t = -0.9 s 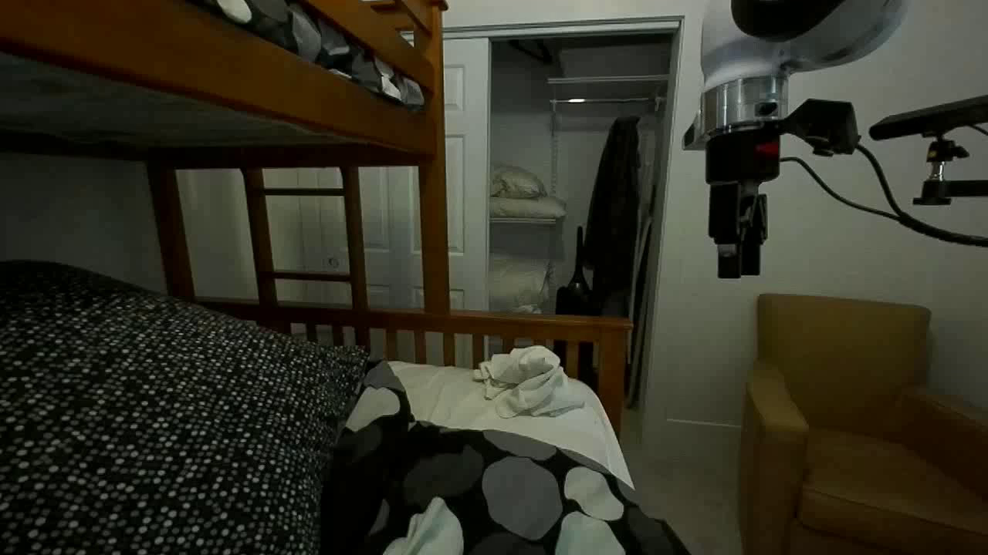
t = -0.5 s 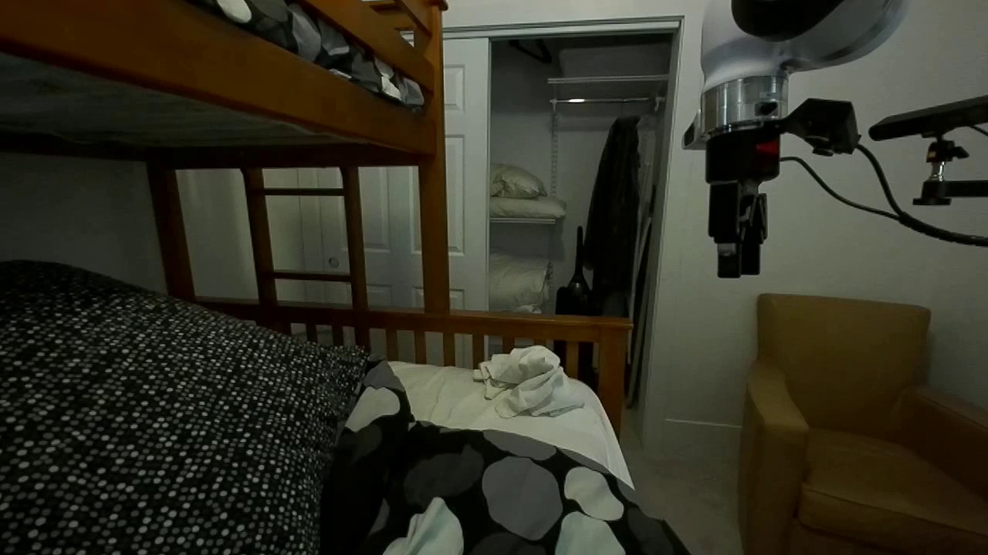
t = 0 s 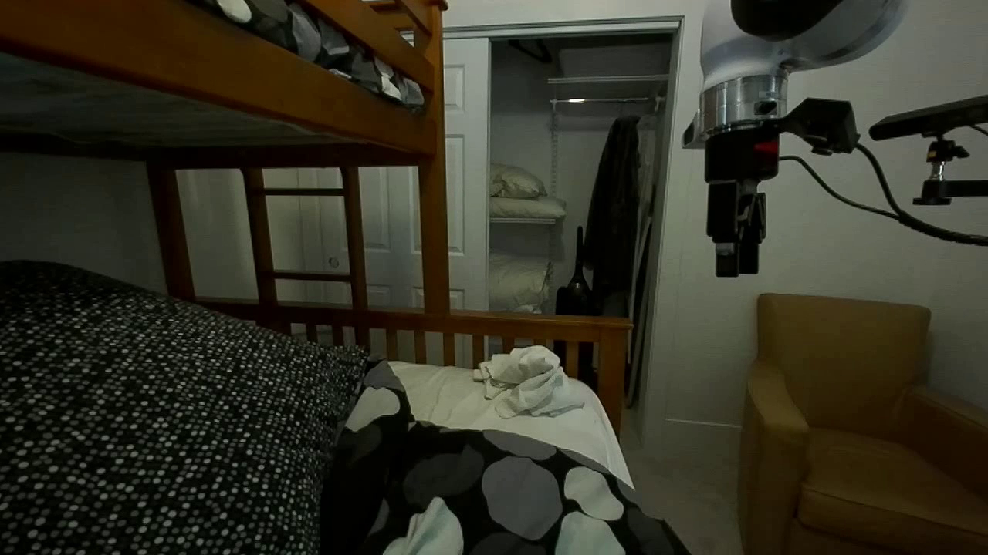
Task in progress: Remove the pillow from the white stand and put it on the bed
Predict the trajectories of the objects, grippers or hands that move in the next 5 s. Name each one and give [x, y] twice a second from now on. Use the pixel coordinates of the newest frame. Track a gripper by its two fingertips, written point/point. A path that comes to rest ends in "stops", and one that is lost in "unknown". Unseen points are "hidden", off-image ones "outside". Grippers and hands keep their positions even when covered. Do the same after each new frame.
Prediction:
gripper: [748, 274]/[729, 278] [614, 308]/[595, 327] [536, 346]/[520, 371] [525, 340]/[506, 364] [366, 320]/[332, 351] [284, 314]/[247, 352] [212, 327]/[159, 372] [129, 408]/[51, 490] [117, 443]/[67, 532] [108, 455]/[70, 520] [81, 499]/[71, 514]

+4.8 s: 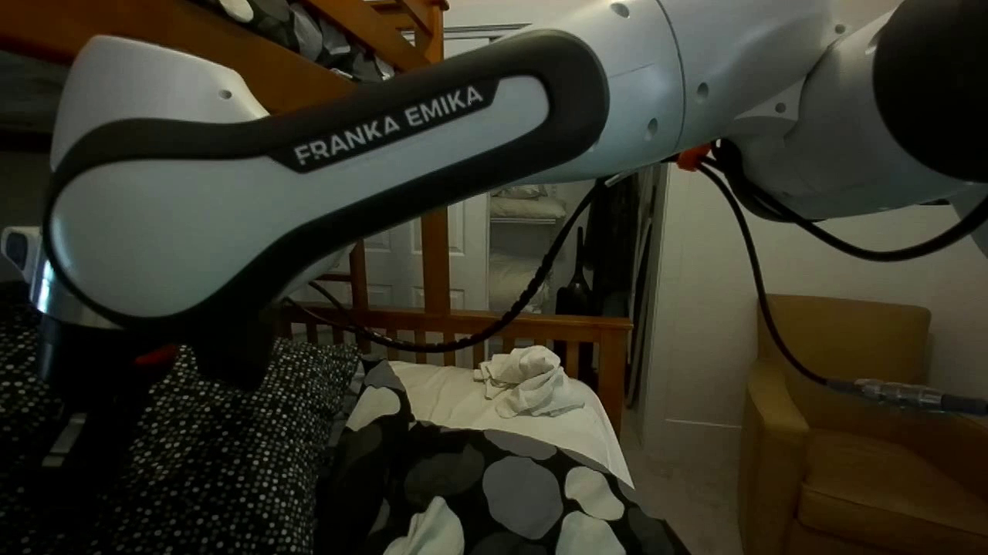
black dotted pillow: [157, 433] [150, 429] [142, 426] [169, 427] [198, 433] [391, 417] [432, 389] [513, 369] [518, 401] [523, 432] [528, 459]
gripper: [98, 480]/[77, 515] [64, 507]/[60, 513] [8, 415]/[2, 421] [167, 318]/[162, 323] [253, 295]/[250, 299] [422, 217]/[419, 220] [484, 211]/[481, 214] [580, 183]/[577, 186] [606, 180]/[602, 182] [656, 158]/[652, 160] [675, 132]/[660, 140]

